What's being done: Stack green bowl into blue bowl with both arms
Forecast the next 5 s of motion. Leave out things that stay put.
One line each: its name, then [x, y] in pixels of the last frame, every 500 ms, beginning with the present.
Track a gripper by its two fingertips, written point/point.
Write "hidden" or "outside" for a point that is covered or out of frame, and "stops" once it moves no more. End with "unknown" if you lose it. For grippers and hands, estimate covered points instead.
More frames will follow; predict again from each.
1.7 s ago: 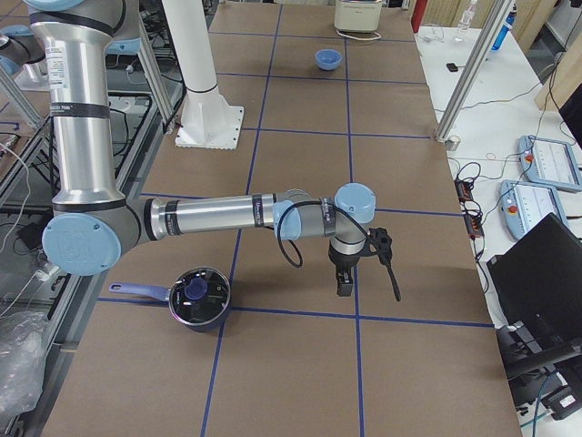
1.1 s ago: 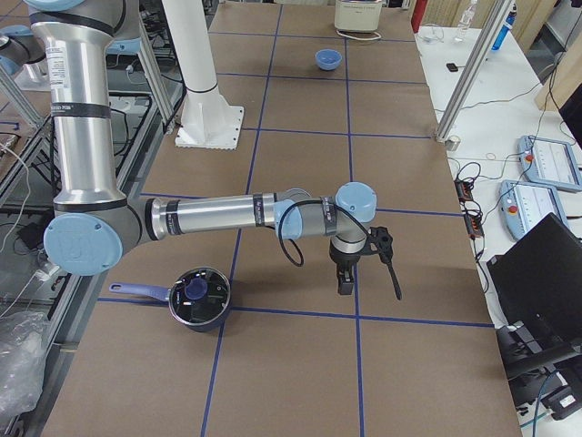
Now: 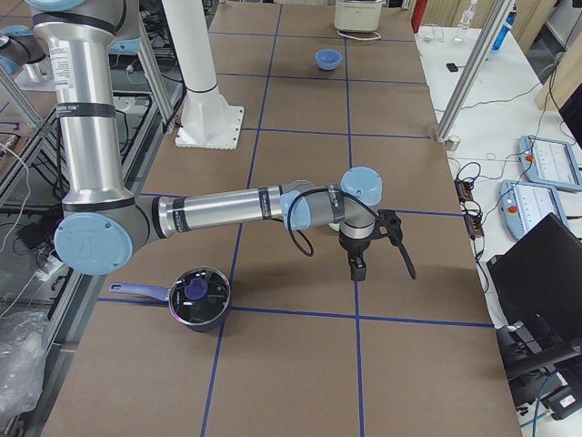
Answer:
blue bowl: [328, 59] [328, 59] [328, 59] [328, 59] [328, 59] [331, 61] [335, 64] [339, 66] [334, 89] [325, 117] [321, 121]
robot's left gripper: outside outside outside [343, 16]/[339, 23] [337, 40]/[333, 49] [334, 51]/[331, 56] [332, 54]/[332, 54] [337, 56]/[337, 56] [334, 81]/[334, 81] [323, 110]/[323, 110] [319, 114]/[319, 115]
robot's right gripper: [348, 249]/[355, 278] [358, 233]/[368, 261] [367, 208]/[381, 232] [362, 201]/[376, 222] stops

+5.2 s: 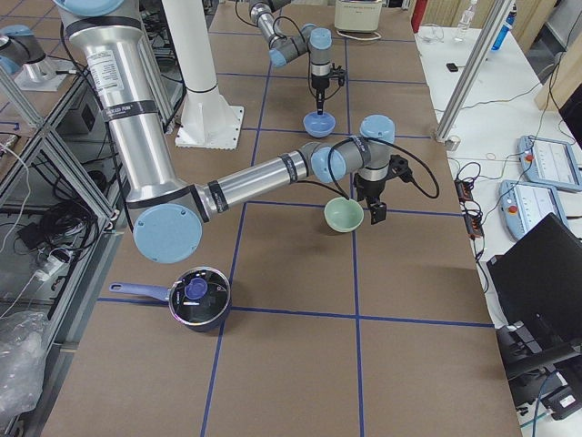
green bowl: [344, 215] [344, 215] [344, 215] [344, 215] [344, 215] [344, 215] [344, 211] [345, 205] [346, 183] [348, 131] [336, 112]
robot's left gripper: [319, 114]/[319, 115] [328, 91]/[327, 100] [344, 46]/[341, 55] [347, 3]/[342, 12] outside outside stops
robot's right gripper: [361, 201]/[374, 222] [361, 201]/[374, 222] [359, 203]/[372, 224] [352, 210]/[365, 232] [343, 216]/[356, 237] [343, 215]/[356, 235] [341, 221]/[350, 238] [344, 226]/[346, 231] [354, 199]/[355, 200] [352, 139]/[352, 140] [330, 116]/[330, 116]

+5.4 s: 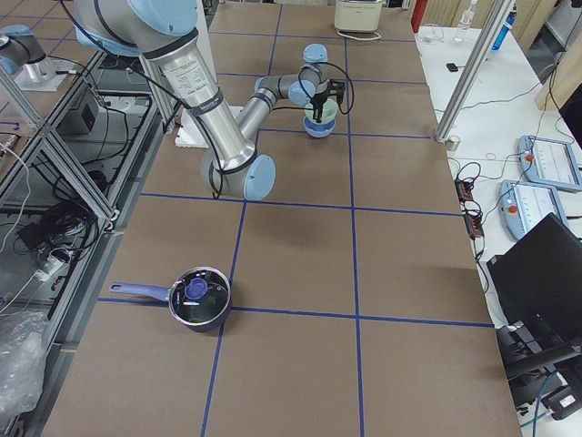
robot's right gripper: [319, 121]/[319, 122] [315, 127]/[315, 128] [315, 129]/[315, 130] [316, 130]/[315, 131] [317, 130]/[317, 131] [320, 122]/[318, 134] [341, 115]/[340, 133] [371, 141]/[374, 161] [372, 201]/[380, 225] [339, 261]/[344, 292] [325, 276]/[328, 308]

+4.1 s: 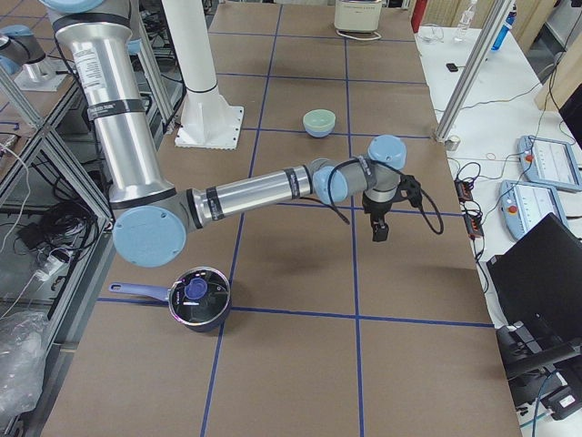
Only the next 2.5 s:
robot's right gripper: [367, 216]/[375, 242] [334, 267]/[338, 298] [325, 277]/[327, 309] stops

